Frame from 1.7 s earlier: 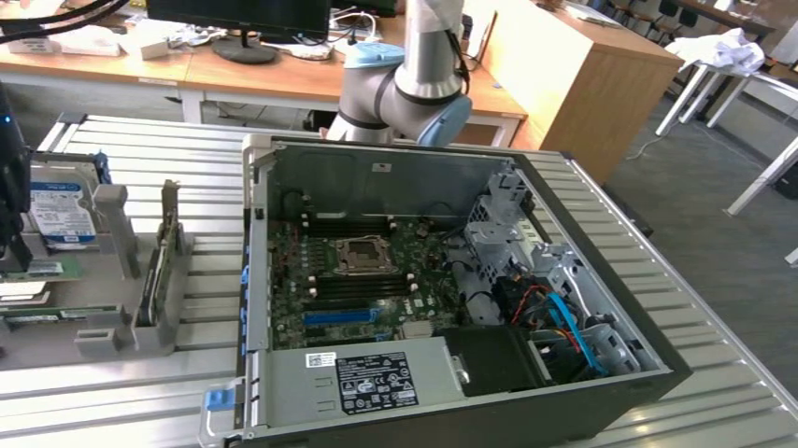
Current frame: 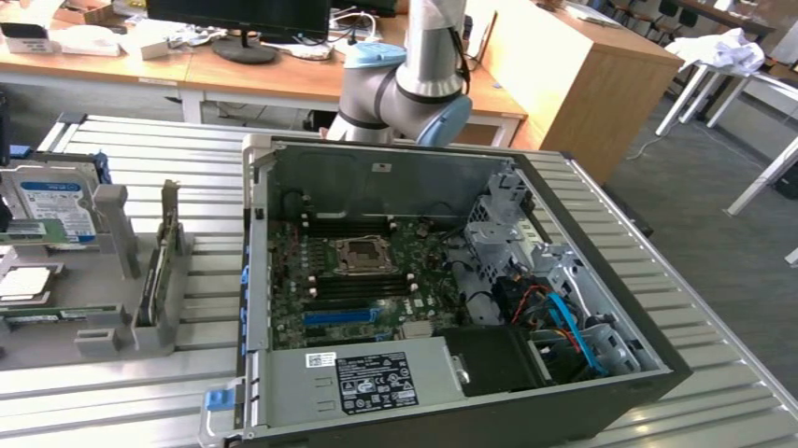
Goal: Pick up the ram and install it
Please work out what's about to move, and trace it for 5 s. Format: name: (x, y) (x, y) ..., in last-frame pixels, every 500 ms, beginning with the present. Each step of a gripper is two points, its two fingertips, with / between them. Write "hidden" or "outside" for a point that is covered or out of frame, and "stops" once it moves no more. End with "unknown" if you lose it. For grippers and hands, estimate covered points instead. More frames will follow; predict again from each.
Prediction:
green RAM stick: (12, 230) (11, 223) (9, 215) (7, 207) (7, 200) (9, 200) (11, 200) (12, 200) (20, 200) (28, 200) (39, 201)
gripper: outside outside outside outside outside outside outside (7, 194)/(6, 196) (26, 195)/(26, 196) (48, 195)/(47, 197) (71, 196)/(70, 197)

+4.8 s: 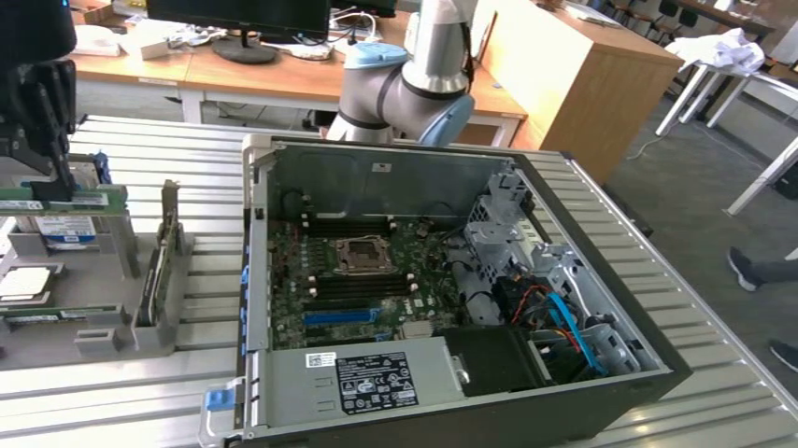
green RAM stick: (32, 200) (50, 202) (76, 202) (101, 202) (126, 203) (152, 203) (178, 204) (203, 204) (227, 205) (252, 205) (272, 206)
gripper: (61, 196)/(60, 197) (85, 196)/(84, 197) (108, 197)/(108, 198) (133, 197)/(132, 198) (158, 198)/(157, 199) (183, 198)/(182, 200) (206, 199)/(206, 200) (230, 199)/(230, 200) (253, 200)/(253, 201) (276, 200)/(276, 201) (297, 201)/(297, 202)

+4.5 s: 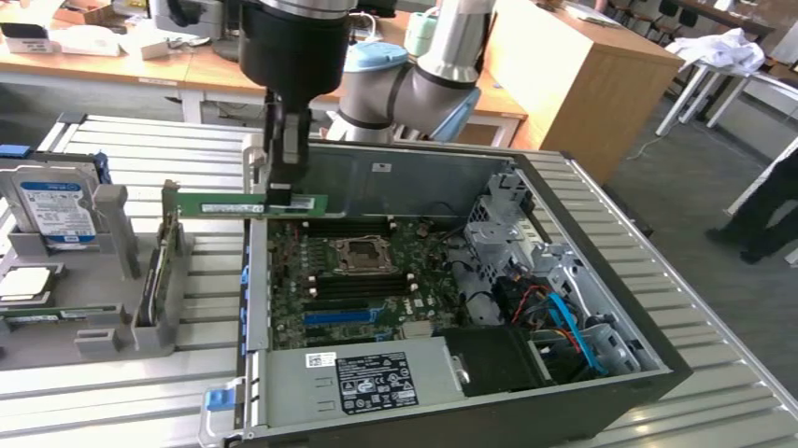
green RAM stick: (252, 205) (272, 206) (292, 206) (312, 206) (332, 206) (351, 207) (368, 208) (383, 208) (392, 207) stops
gripper: (276, 200)/(276, 201) (297, 201)/(297, 202) (318, 201)/(318, 202) (337, 201)/(338, 203) (355, 202)/(356, 203) (372, 202)/(373, 203) (390, 203)/(390, 204) (405, 203)/(405, 204) (417, 203)/(418, 204) stops

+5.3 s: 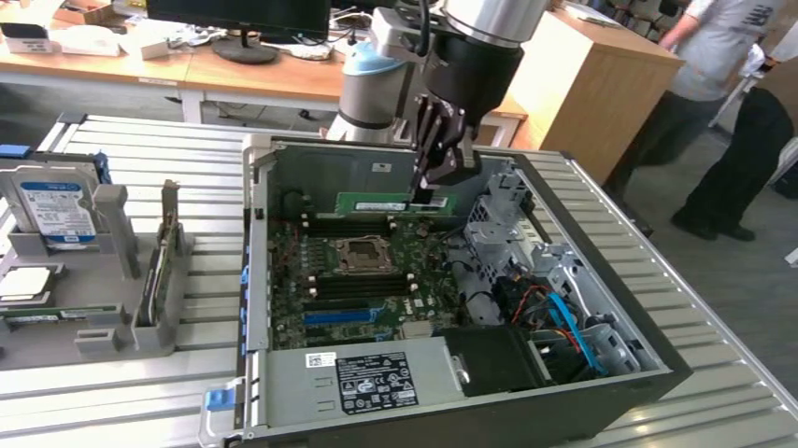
green RAM stick: (395, 203) (393, 198) (391, 193) (389, 188) (387, 184) stops
gripper: (417, 199)/(417, 200) (415, 194)/(415, 195) (412, 189)/(413, 190) (410, 185)/(410, 186) (408, 181)/(408, 182) (406, 177)/(406, 178) stops

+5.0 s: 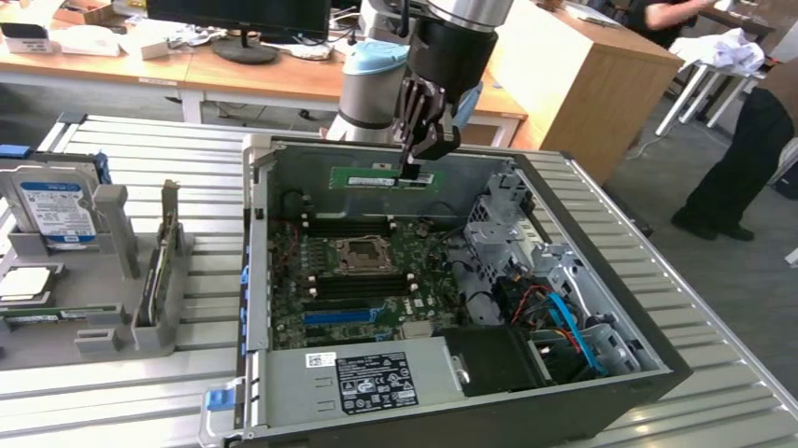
green RAM stick: (385, 179) (384, 182) (383, 187) (382, 192) (380, 197) (379, 202) (378, 207) (377, 211) (376, 214) stops
gripper: (405, 175)/(405, 176) (404, 178)/(404, 179) (402, 184)/(403, 185) (401, 189)/(401, 190) (399, 195)/(400, 196) (398, 199)/(398, 200) (397, 204)/(397, 205) (395, 208)/(396, 209) (394, 213)/(395, 214) stops

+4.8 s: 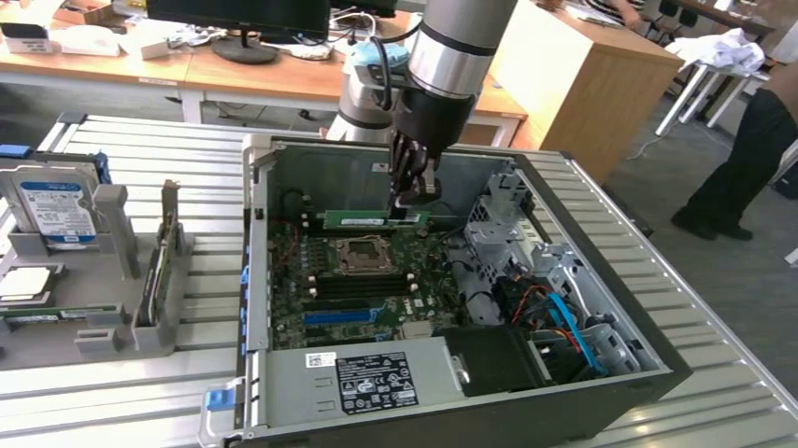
gripper: (393, 216)/(394, 217) (394, 217)/(395, 218) (397, 218)/(397, 219) (397, 218)/(397, 219) (398, 220)/(398, 221) (398, 221)/(398, 222) (400, 222)/(400, 223) (401, 222)/(401, 223) (400, 224)/(401, 225) (399, 228)/(399, 229) (398, 232)/(398, 233)

